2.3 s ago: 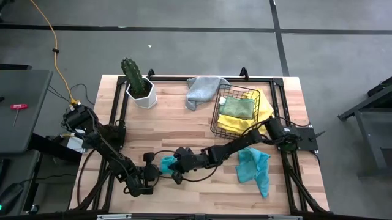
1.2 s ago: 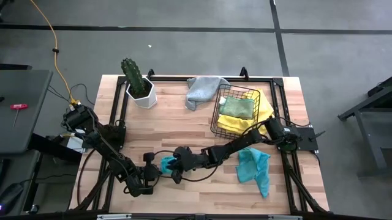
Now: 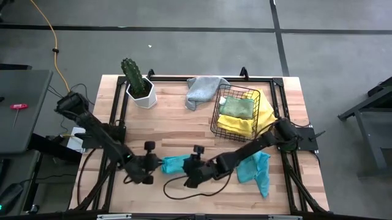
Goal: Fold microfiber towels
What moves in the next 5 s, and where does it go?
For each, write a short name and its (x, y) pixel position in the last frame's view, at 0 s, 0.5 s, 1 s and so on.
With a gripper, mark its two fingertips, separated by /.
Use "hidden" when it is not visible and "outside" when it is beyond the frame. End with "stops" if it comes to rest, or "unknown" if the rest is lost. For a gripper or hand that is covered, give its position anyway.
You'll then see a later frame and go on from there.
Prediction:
robot's left gripper: (164, 162)/(164, 163) (167, 165)/(165, 170) (172, 162)/(171, 167) (170, 159)/(169, 163) (168, 164)/(167, 165) (165, 166)/(163, 170) (166, 165)/(164, 171) (168, 165)/(165, 174) (170, 162)/(168, 170) (170, 161)/(169, 165) (167, 161)/(167, 162)
robot's right gripper: (183, 167)/(184, 161) (196, 169)/(198, 163) stops

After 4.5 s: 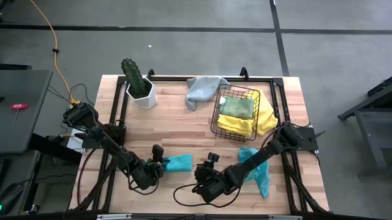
robot's left gripper: (170, 161)/(169, 165) (167, 161)/(167, 162) (167, 161)/(167, 161) (166, 158)/(166, 160) (163, 158)/(161, 162) (158, 160)/(156, 165) (165, 164)/(163, 169) (162, 166)/(162, 167) (163, 161)/(163, 161) stops
robot's right gripper: (195, 171)/(197, 165) (195, 171)/(197, 165) (195, 171)/(197, 165) (195, 171)/(197, 165) (195, 171)/(197, 165) (195, 171)/(197, 165) (195, 171)/(197, 165) (195, 170)/(197, 165) (203, 155)/(207, 151) (210, 167)/(216, 162) (190, 164)/(194, 162)

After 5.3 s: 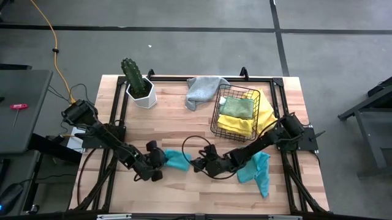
small folded teal towel: (176, 159) (180, 154) (184, 154) (186, 154) (189, 154) (192, 154) (198, 141) (210, 110) (225, 95) (230, 97) (232, 100)
robot's left gripper: (168, 159)/(168, 159) (172, 154)/(172, 154) (176, 156)/(176, 156) (176, 156)/(176, 156) (176, 156)/(176, 156) (175, 157)/(175, 158) (163, 151)/(163, 151) stops
robot's right gripper: (190, 162)/(195, 161) (192, 158)/(197, 158) (192, 154)/(197, 153) (192, 155)/(198, 155) (189, 156)/(194, 155) (197, 154)/(197, 154) (195, 137)/(195, 137) (210, 101)/(210, 101) (229, 93)/(229, 93) (235, 98)/(235, 98) (236, 103)/(236, 103)

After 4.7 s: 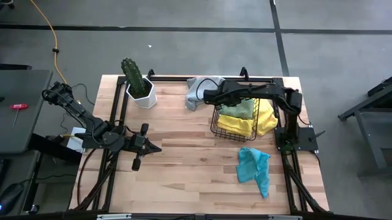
small folded teal towel: (230, 98) (233, 102) (236, 106) stops
robot's right gripper: (235, 100)/(235, 100) (239, 103)/(239, 103) (243, 109)/(245, 108) (244, 105)/(249, 103) (235, 100)/(241, 97) (209, 139)/(213, 134) (196, 158)/(198, 151) (223, 170)/(227, 164) (253, 169)/(259, 167) (252, 162)/(258, 161) (251, 161)/(257, 160)

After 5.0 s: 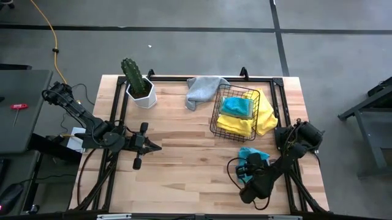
teal towel with white tag: (254, 169) (241, 167) (216, 161) (199, 157) (193, 156) (190, 155) stops
robot's left gripper: (162, 149)/(162, 149) (162, 149)/(162, 149) (162, 149)/(162, 149) (162, 149)/(162, 149) (162, 150)/(162, 150) (159, 142)/(160, 147) (156, 140)/(157, 145) (157, 146)/(157, 146) (157, 146)/(157, 146) (158, 147)/(158, 147) (154, 149)/(154, 149)
robot's right gripper: (251, 161)/(257, 160) (224, 162)/(224, 162) (181, 146)/(182, 146) (168, 150)/(172, 142) (173, 148)/(178, 140) (174, 147)/(179, 139) (175, 147)/(180, 139) (186, 160)/(190, 151) (213, 184)/(215, 176) (215, 174)/(216, 169) (220, 173)/(220, 173)

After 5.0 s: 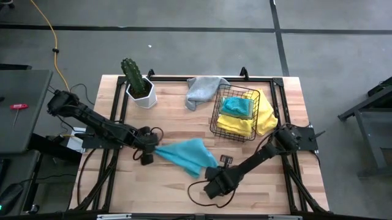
teal towel with white tag: (189, 155) (182, 160) (172, 154) (176, 143) (178, 135) (170, 141) (162, 147) (160, 148) (160, 149) (169, 156) (176, 162)
robot's left gripper: (154, 149)/(154, 149) (148, 147)/(148, 147) (137, 135)/(137, 135) (142, 118)/(142, 118) (135, 119)/(135, 119) (135, 143)/(135, 143) (137, 163)/(137, 163) (133, 178)/(133, 178) (135, 180)/(135, 180) (138, 169)/(138, 172) (133, 168)/(132, 176)
robot's right gripper: (220, 173)/(220, 173) (213, 164)/(213, 164) (207, 153)/(207, 153) (207, 141)/(207, 141) (224, 134)/(224, 134) (231, 150)/(231, 150) (203, 159)/(203, 159) (199, 160)/(199, 160) (187, 154)/(187, 154) (201, 177)/(201, 177) (213, 170)/(213, 170)

